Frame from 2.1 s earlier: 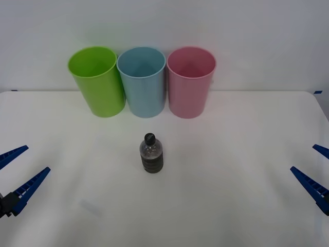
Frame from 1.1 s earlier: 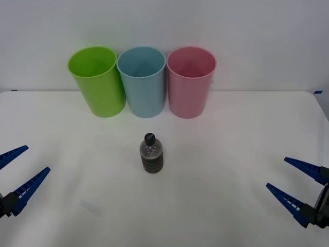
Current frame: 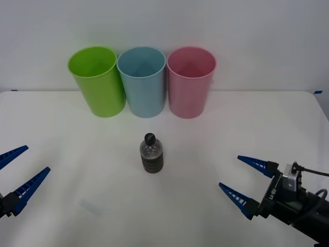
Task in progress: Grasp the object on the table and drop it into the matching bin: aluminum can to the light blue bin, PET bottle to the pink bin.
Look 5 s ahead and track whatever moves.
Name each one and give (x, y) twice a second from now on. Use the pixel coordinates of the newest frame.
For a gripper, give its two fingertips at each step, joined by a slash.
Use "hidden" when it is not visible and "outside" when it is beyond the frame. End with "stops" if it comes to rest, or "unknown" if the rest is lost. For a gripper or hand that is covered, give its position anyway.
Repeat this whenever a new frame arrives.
robot's right gripper: (222, 182)/(239, 158) (201, 177)/(220, 154) (182, 174)/(203, 152) (166, 175)/(188, 152) (156, 170)/(179, 149) (147, 166)/(171, 146) (139, 162)/(163, 143) (134, 159)/(159, 141) (135, 159)/(159, 141) (139, 156)/(157, 143) (148, 149)/(154, 144)

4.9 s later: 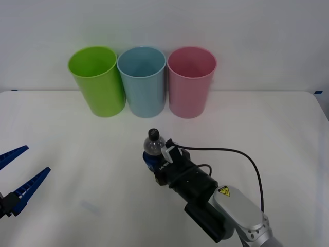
PET bottle with black cap: (155, 152) (168, 144) (188, 125) (205, 104) (214, 79) (216, 56) (210, 45) (204, 35) (202, 32) (199, 29) (196, 39)
robot's right gripper: (147, 149)/(153, 145) (159, 141)/(165, 136) (177, 123)/(183, 119) (193, 101)/(199, 96) (201, 76)/(207, 72) (203, 53)/(209, 50) (203, 38)/(209, 36) (192, 32)/(198, 30) (188, 26)/(195, 24) (189, 26)/(196, 24) (187, 26)/(197, 24)

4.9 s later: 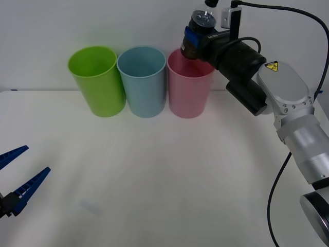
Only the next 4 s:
PET bottle with black cap: (198, 29) (190, 64) (187, 83) (186, 89) (187, 90) stops
robot's right gripper: (189, 26)/(196, 24) (180, 28)/(206, 22) (185, 30)/(212, 22) (198, 47)/(224, 37) (215, 80)/(240, 65) (230, 115)/(253, 96) (248, 148)/(269, 125) (264, 164)/(287, 138) (276, 182)/(298, 154)

